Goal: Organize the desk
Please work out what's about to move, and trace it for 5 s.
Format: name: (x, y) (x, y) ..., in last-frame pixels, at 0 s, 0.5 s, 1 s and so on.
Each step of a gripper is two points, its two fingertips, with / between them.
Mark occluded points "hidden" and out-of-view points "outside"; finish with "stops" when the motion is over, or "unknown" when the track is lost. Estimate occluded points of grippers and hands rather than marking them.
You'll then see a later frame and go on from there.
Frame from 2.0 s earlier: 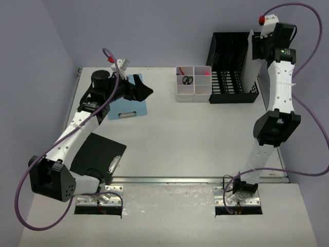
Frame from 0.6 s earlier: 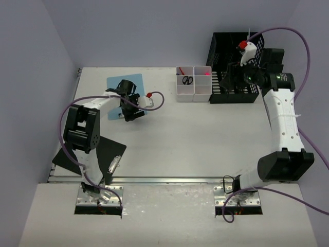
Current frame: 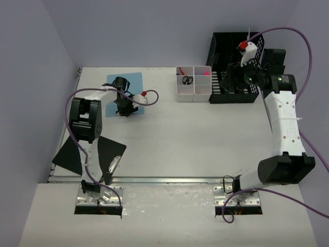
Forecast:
blue clipboard: (125, 95) (127, 97) (122, 68) (125, 70) (134, 71) (137, 71) (164, 64) (227, 25) (255, 30) (261, 32) (249, 27)
robot's left gripper: (128, 111)/(128, 115) (136, 108)/(137, 110) (134, 66)/(137, 66) (130, 61)/(132, 60) (134, 60)/(135, 58) (136, 62)/(138, 59) (117, 56)/(127, 47) (107, 58)/(123, 55) (107, 60)/(124, 58) (110, 64)/(126, 62) (110, 64)/(126, 62)
robot's right gripper: (220, 83)/(231, 79) (218, 85)/(228, 81) (206, 80)/(217, 76) (161, 76)/(171, 71) (138, 77)/(148, 70) (144, 70)/(144, 70) (174, 66)/(174, 66) (240, 32)/(240, 32) (265, 38)/(265, 38) (268, 42)/(268, 42) (265, 24)/(265, 24)

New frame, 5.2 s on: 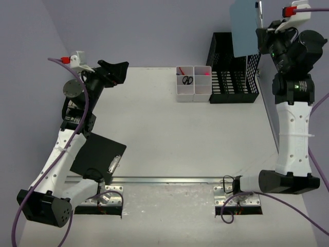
white clipboard: (247, 58) (252, 62) (259, 61) stops
blue clipboard: (245, 26) (254, 38) (267, 30) (260, 32) (248, 38) (245, 48) (242, 56) (241, 59) (237, 60) (234, 60) (232, 59)
robot's left gripper: (110, 64)/(126, 62) (111, 64)/(126, 62) (112, 65)/(128, 63) (113, 66)/(128, 64) (114, 66)/(129, 64) (115, 67)/(130, 65) (116, 70)/(131, 68) (113, 79)/(129, 76) (102, 104)/(120, 104) (103, 138)/(115, 144) (109, 159)/(116, 166)
robot's right gripper: (260, 28)/(260, 28) (262, 40)/(262, 40) (273, 31)/(273, 30) (270, 20)/(270, 20) (255, 38)/(256, 38) (251, 45)/(251, 45) (248, 50)/(248, 50) (248, 51)/(248, 51) (243, 45)/(256, 47) (249, 40)/(264, 39) (247, 45)/(262, 44)

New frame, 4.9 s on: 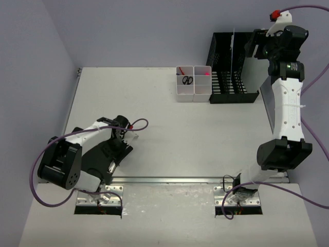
black clipboard: (90, 154) (90, 154) (97, 145) (120, 122) (128, 136) (129, 137) (129, 137) (129, 137) (129, 138) (130, 140) (142, 137)
robot's left gripper: (109, 158)/(116, 165) (111, 164)/(116, 169) (114, 165)/(116, 167) (139, 123)/(141, 124) (139, 92)/(139, 92) (118, 105)/(133, 104) (110, 101)/(127, 100) (109, 103)/(126, 102) (108, 105)/(125, 104) (109, 106)/(126, 106) (129, 103)/(140, 108)
robot's right gripper: (247, 45)/(262, 44) (246, 46)/(261, 45) (242, 52)/(257, 51) (211, 72)/(224, 66) (187, 92)/(196, 86) (181, 104)/(191, 99) (154, 125)/(165, 120) (150, 127)/(159, 122) (152, 130)/(158, 127) (155, 130)/(157, 129) (160, 117)/(162, 115)

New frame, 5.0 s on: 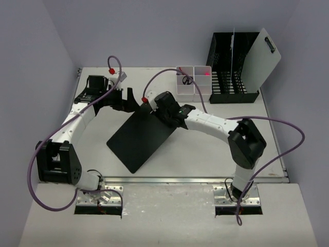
black clipboard: (142, 137) (147, 139) (147, 137) (147, 136) (143, 152) (143, 152) (144, 151) (147, 146) (149, 141) (150, 133) (148, 134)
robot's left gripper: (127, 104)/(139, 108) (138, 99)/(146, 103) (143, 102)/(148, 105) (138, 97)/(143, 102) (136, 92)/(140, 98) (131, 107)/(140, 114) (126, 99)/(136, 106) (123, 99)/(134, 105) (122, 102)/(132, 107) (128, 97)/(135, 100) (138, 96)/(144, 100)
robot's right gripper: (160, 118)/(162, 116) (162, 117)/(163, 114) (159, 112)/(161, 109) (159, 112)/(160, 109) (159, 108)/(159, 108) (171, 129)/(175, 123) (159, 131)/(164, 124) (159, 132)/(162, 127) (164, 129)/(165, 127) (160, 107)/(161, 104) (156, 106)/(156, 103)

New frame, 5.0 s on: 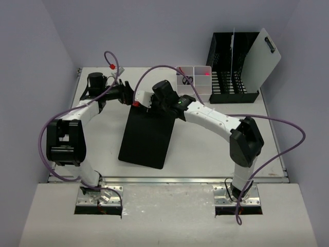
blue clipboard: (232, 59) (232, 59) (232, 59) (232, 59) (232, 59) (232, 59) (232, 59) (232, 59) (232, 59) (233, 59) (240, 61)
black clipboard: (148, 134) (147, 135) (147, 134) (147, 131) (147, 133) (146, 134) (157, 119) (185, 73) (215, 36) (233, 37) (240, 45)
robot's left gripper: (138, 96)/(144, 100) (146, 101)/(148, 103) (146, 103)/(147, 104) (145, 101)/(145, 103) (146, 103)/(147, 105) (147, 103)/(147, 106) (134, 80)/(143, 87) (102, 63)/(119, 66) (106, 73)/(122, 74) (107, 75)/(122, 77) (108, 74)/(123, 76)
robot's right gripper: (155, 106)/(156, 103) (153, 105)/(153, 103) (153, 108)/(157, 94) (173, 101)/(178, 96) (158, 107)/(161, 103) (156, 108)/(157, 108) (163, 105)/(163, 105) (195, 67)/(195, 67) (219, 34)/(219, 34) (240, 30)/(240, 30) (255, 39)/(255, 39)

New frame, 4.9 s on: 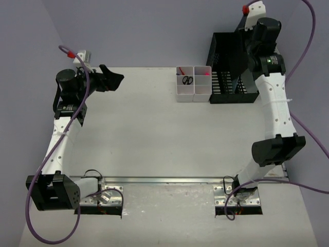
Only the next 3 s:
black clipboard: (239, 45) (245, 45) (232, 57) (226, 63) stops
robot's left gripper: (107, 74)/(123, 76) (110, 76)/(124, 77) (110, 76)/(125, 77) (112, 78)/(126, 79) (108, 79)/(123, 79) (99, 103)/(117, 104) (96, 113)/(114, 117)
robot's right gripper: (249, 37)/(249, 37) (257, 37)/(257, 37) (239, 44)/(239, 44) (229, 53)/(234, 52) (229, 40)/(250, 36) (223, 113)/(242, 107) (221, 132)/(238, 129)

